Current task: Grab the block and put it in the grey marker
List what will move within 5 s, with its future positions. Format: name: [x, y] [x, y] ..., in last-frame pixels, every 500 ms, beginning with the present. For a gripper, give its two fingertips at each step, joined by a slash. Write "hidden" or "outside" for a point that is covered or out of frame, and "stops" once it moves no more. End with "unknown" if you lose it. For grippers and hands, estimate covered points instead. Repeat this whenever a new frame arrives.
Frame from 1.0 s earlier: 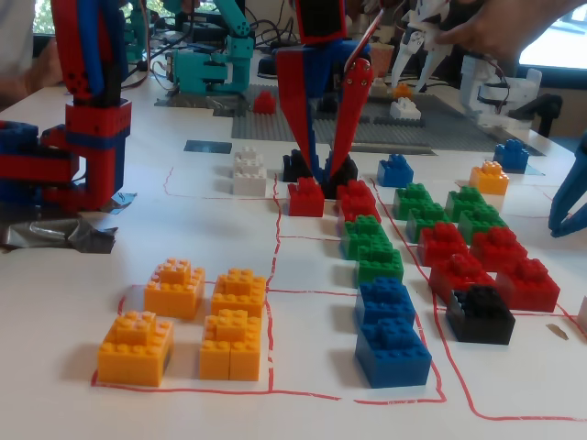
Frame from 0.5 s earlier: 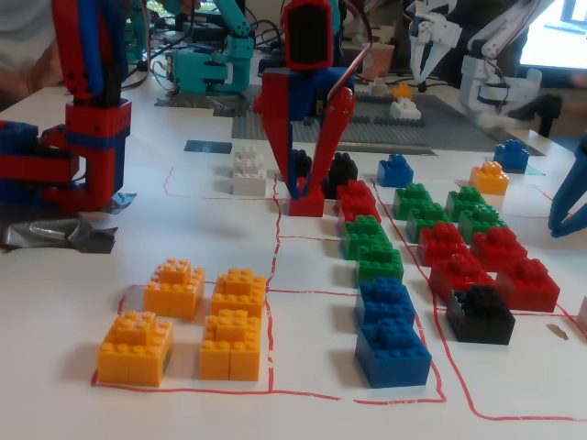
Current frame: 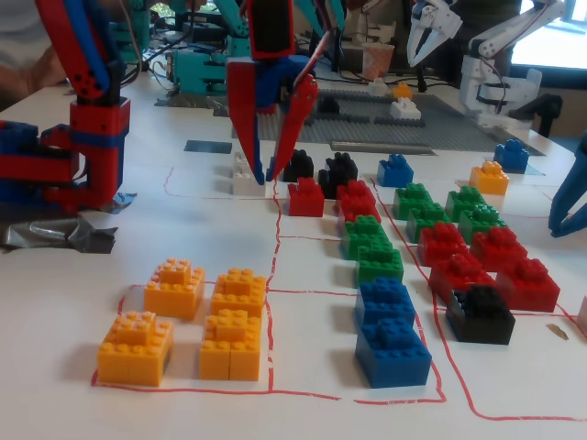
white toy block: [249, 179] [249, 179] [249, 179] [249, 179] [249, 179] [249, 178] [262, 160] [265, 115] [231, 84] [199, 98] [203, 116]
left gripper: [261, 183]/[269, 181] [239, 160]/[266, 159] [214, 167]/[282, 168] [224, 170]/[290, 174] [226, 179]/[286, 184] [231, 181]/[269, 188] [242, 164]/[280, 169] [246, 120]/[280, 120] [222, 92]/[243, 84] [197, 107]/[208, 95] [202, 126]/[213, 113]

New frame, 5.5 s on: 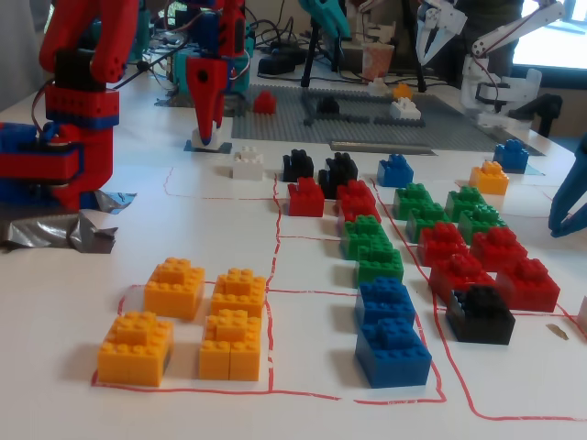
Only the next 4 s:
left gripper: [206, 145]/[217, 131] [207, 148]/[218, 134] [206, 150]/[219, 132] [210, 126]/[221, 109] [221, 82]/[233, 76] [259, 62]/[264, 57] [303, 80]/[310, 76] [338, 100]/[345, 97] [334, 133]/[342, 131]

